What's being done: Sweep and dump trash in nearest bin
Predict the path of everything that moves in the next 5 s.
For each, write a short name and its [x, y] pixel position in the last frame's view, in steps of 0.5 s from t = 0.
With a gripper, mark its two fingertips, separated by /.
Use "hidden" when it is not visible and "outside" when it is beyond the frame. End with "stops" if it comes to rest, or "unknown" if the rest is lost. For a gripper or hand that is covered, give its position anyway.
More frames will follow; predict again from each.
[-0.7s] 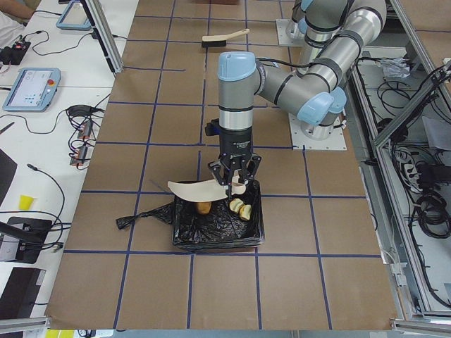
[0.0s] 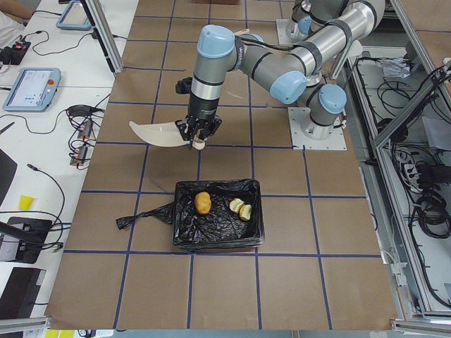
beige dustpan: [164, 134] [165, 114] [166, 93] [166, 72] [166, 69] [165, 65] [168, 64] stops
robot's left gripper: [189, 147]/[198, 146] [174, 116]/[181, 113] [175, 92]/[181, 89] [186, 85]/[192, 82] [190, 79]/[194, 75] [192, 72]/[195, 67] [195, 69]/[196, 64] [197, 65]/[199, 59] [195, 63]/[197, 51] [203, 63]/[204, 50] [218, 50]/[218, 37]

